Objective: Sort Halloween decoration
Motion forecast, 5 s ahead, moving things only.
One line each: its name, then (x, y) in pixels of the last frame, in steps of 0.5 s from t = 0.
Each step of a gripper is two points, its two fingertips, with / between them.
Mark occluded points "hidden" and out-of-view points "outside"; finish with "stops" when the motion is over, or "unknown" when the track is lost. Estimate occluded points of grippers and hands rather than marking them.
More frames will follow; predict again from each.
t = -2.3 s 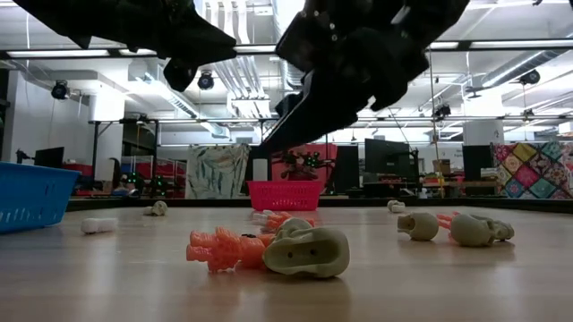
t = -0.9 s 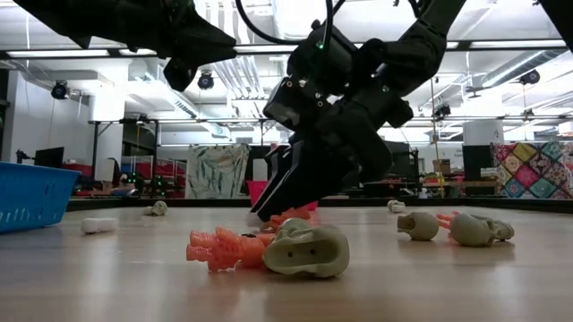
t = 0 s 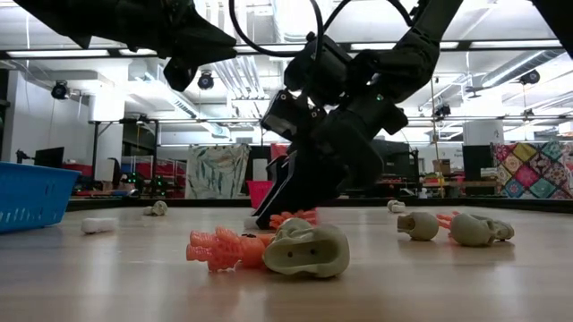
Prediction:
small white figurine: (256, 223) (255, 223) (257, 193) (274, 126) (286, 85) (286, 74) (286, 72) (286, 72) (286, 72) (285, 72) (270, 72)
robot's left gripper: (235, 52)/(235, 45) (235, 52)/(235, 45) (235, 53)/(235, 45) (244, 74)/(245, 66) (262, 80)/(259, 66) (272, 85)/(271, 65) (273, 78)/(273, 59) (282, 85)/(282, 66) (282, 78)/(282, 68) (282, 73)/(282, 72) (274, 71)/(274, 71)
robot's right gripper: (269, 237)/(263, 236) (262, 232)/(259, 231) (256, 211)/(255, 211) (274, 128)/(274, 128) (287, 72)/(286, 72) (287, 72)/(286, 72) (286, 72)/(286, 72) (286, 72)/(286, 71) (286, 72)/(286, 72) (287, 73)/(286, 71) (286, 66)/(285, 63)

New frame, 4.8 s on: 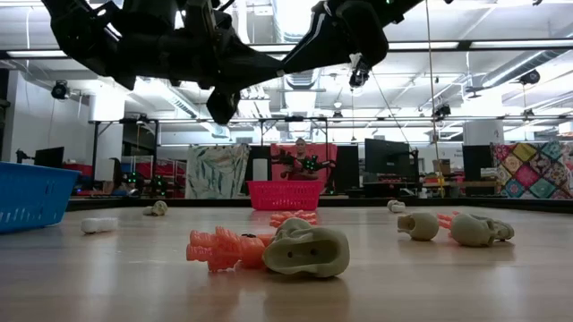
small white figurine: (283, 70) (244, 76) (154, 90) (61, 111) (3, 131) hidden hidden hidden hidden hidden hidden
robot's left gripper: (281, 68)/(281, 68) (237, 74)/(237, 74) (152, 85)/(152, 85) (67, 100)/(67, 100) outside outside outside (120, 109)/(113, 101) (189, 74)/(181, 68) (191, 68)/(186, 63) (197, 64)/(195, 60)
robot's right gripper: (286, 69)/(284, 66) (291, 57)/(290, 56) (291, 56)/(290, 54) (290, 55)/(290, 54) (292, 58)/(291, 57) (292, 59)/(291, 58) (292, 59)/(292, 58) (302, 88)/(305, 89) (358, 139)/(364, 140) (385, 166)/(391, 166) (388, 172)/(392, 171)

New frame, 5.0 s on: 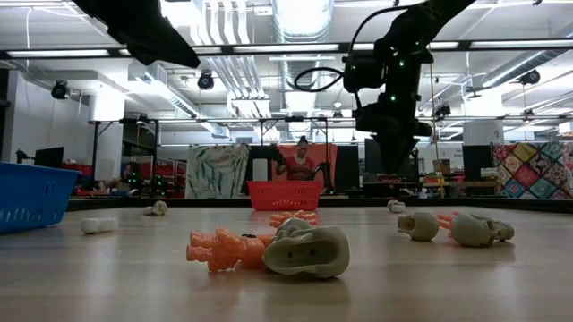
beige toy skull: (396, 206) (396, 206) (396, 206) (394, 206) (392, 206) (384, 196) (382, 160) (463, 127) (568, 125) hidden hidden
robot's left gripper: (197, 64)/(195, 60) (198, 64)/(196, 61) (198, 65)/(196, 61) (198, 65)/(196, 61) (198, 65)/(196, 61) (198, 65)/(197, 61) (198, 65)/(197, 61) (204, 55)/(203, 51) (210, 45)/(209, 40) (212, 40)/(212, 34) (212, 40)/(212, 34)
robot's right gripper: (388, 172)/(392, 171) (384, 173)/(393, 173) (385, 187)/(394, 186) (388, 198)/(397, 197) (389, 217)/(397, 215) (378, 202)/(382, 202) (366, 159)/(369, 160) (438, 124)/(437, 128) outside outside outside

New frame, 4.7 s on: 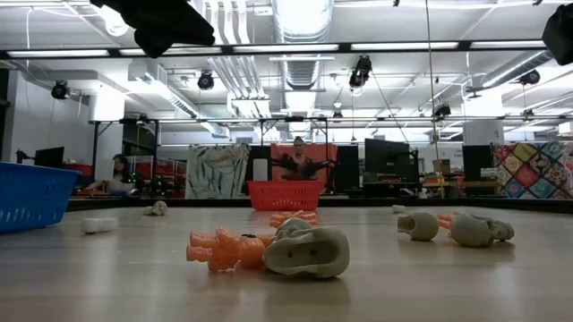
small white figurine: (398, 209) (398, 209) (398, 209) (398, 209) (398, 209) (398, 209) (388, 198) (370, 180) (352, 162) (327, 123) (300, 79)
robot's left gripper: (212, 40)/(212, 34) (213, 39)/(212, 33) (214, 36)/(214, 30) (214, 36)/(214, 30) (214, 36)/(214, 30) (214, 36)/(213, 30) (214, 36)/(213, 31) (215, 35)/(214, 29) (235, 38)/(235, 33) (267, 44)/(267, 34) (293, 53)/(293, 43)
robot's right gripper: outside outside (469, 113)/(475, 117) (410, 137)/(410, 137) (396, 156)/(391, 155) (408, 199)/(399, 195) (405, 213)/(397, 209) (400, 212)/(399, 211) (370, 176)/(370, 176) (305, 99)/(305, 99) (300, 71)/(300, 72)

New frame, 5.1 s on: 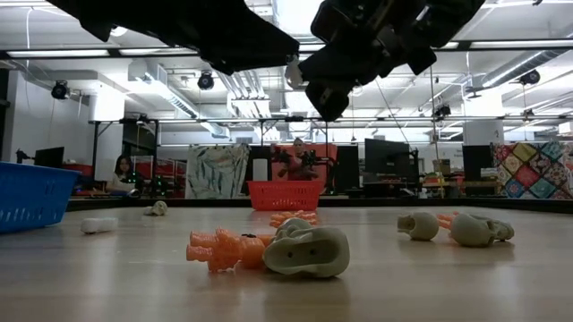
small white figurine: (295, 71) (293, 68) (279, 65) (168, 81) (61, 105) hidden hidden hidden hidden hidden hidden
robot's left gripper: (295, 57)/(296, 48) (301, 56)/(301, 53) (297, 41)/(297, 41) (190, 87)/(190, 87) (25, 124)/(25, 124) outside outside outside outside (84, 112)/(77, 106) (154, 86)/(150, 82)
robot's right gripper: (300, 71)/(300, 72) (298, 68)/(298, 68) (300, 60)/(295, 71) (285, 86)/(286, 99) (284, 86)/(285, 97) (284, 88)/(285, 98) (285, 88)/(286, 99) (285, 89)/(286, 99) (285, 88)/(286, 99) (285, 85)/(286, 96) (334, 99)/(333, 111)

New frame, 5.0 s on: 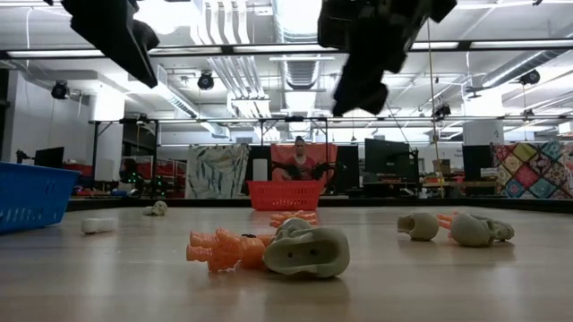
robot's left gripper: (154, 86)/(150, 82) (180, 87)/(176, 85) (194, 123)/(191, 123) (209, 122)/(208, 122) (218, 115)/(217, 113) (235, 66)/(235, 59) (232, 14)/(230, 3) (238, 20)/(237, 9) stops
robot's right gripper: (334, 99)/(333, 111) (410, 125)/(404, 132) (363, 107)/(357, 112) (312, 90)/(308, 96) (309, 71)/(299, 83) (300, 21)/(285, 46) (318, 93)/(299, 109) (341, 145)/(319, 150) (350, 207)/(318, 200) (338, 218)/(312, 210) (332, 249)/(309, 237)

